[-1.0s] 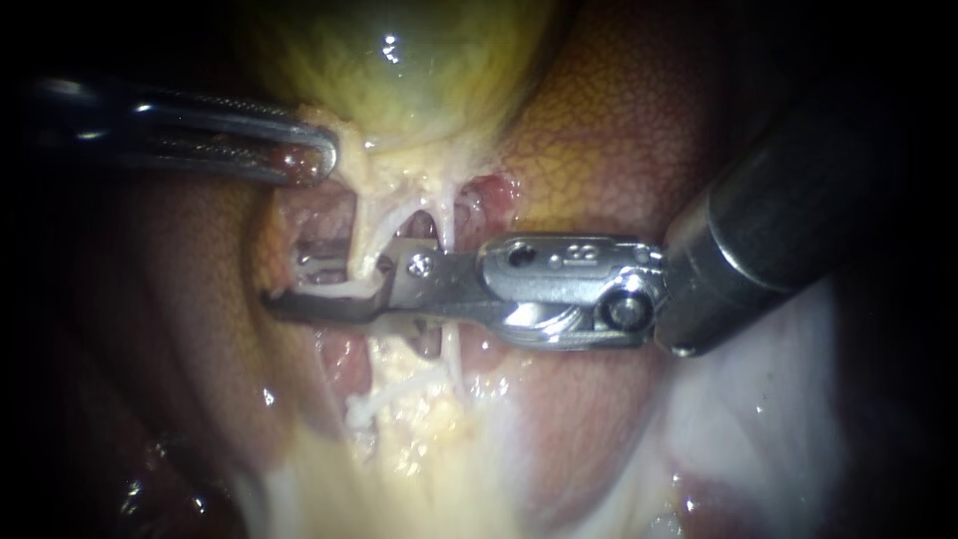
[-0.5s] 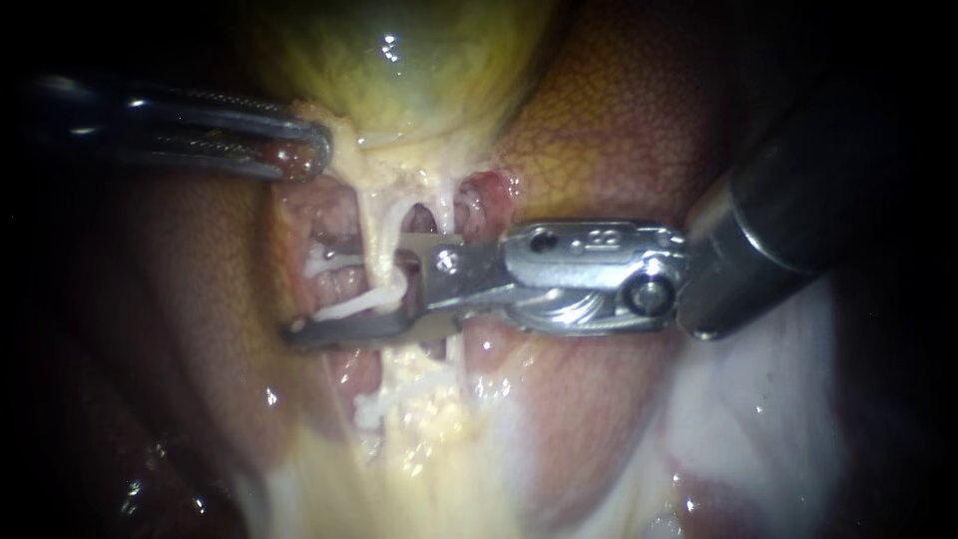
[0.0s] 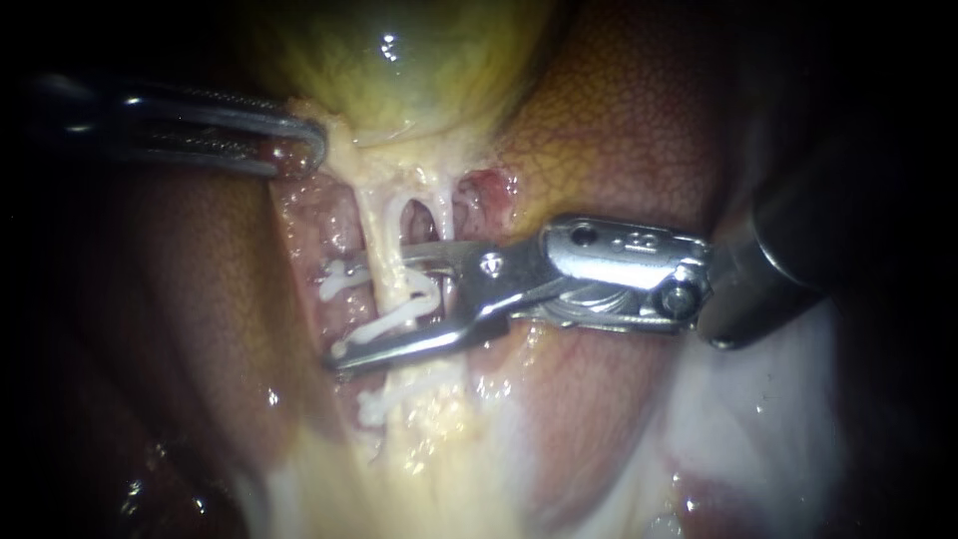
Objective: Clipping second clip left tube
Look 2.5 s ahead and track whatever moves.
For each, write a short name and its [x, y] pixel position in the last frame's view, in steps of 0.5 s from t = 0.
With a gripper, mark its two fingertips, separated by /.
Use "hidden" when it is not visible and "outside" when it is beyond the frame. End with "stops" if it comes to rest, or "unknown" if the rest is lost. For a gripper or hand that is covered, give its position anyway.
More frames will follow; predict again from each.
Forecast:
white surgical clip: [383, 304] [400, 310] [402, 332] [404, 353] [402, 363] [399, 372]
right gripper: [326, 361]/[326, 271] [352, 367]/[334, 283] [358, 392]/[334, 309] [365, 418]/[334, 335] [367, 428]/[333, 345] [369, 438]/[331, 355]

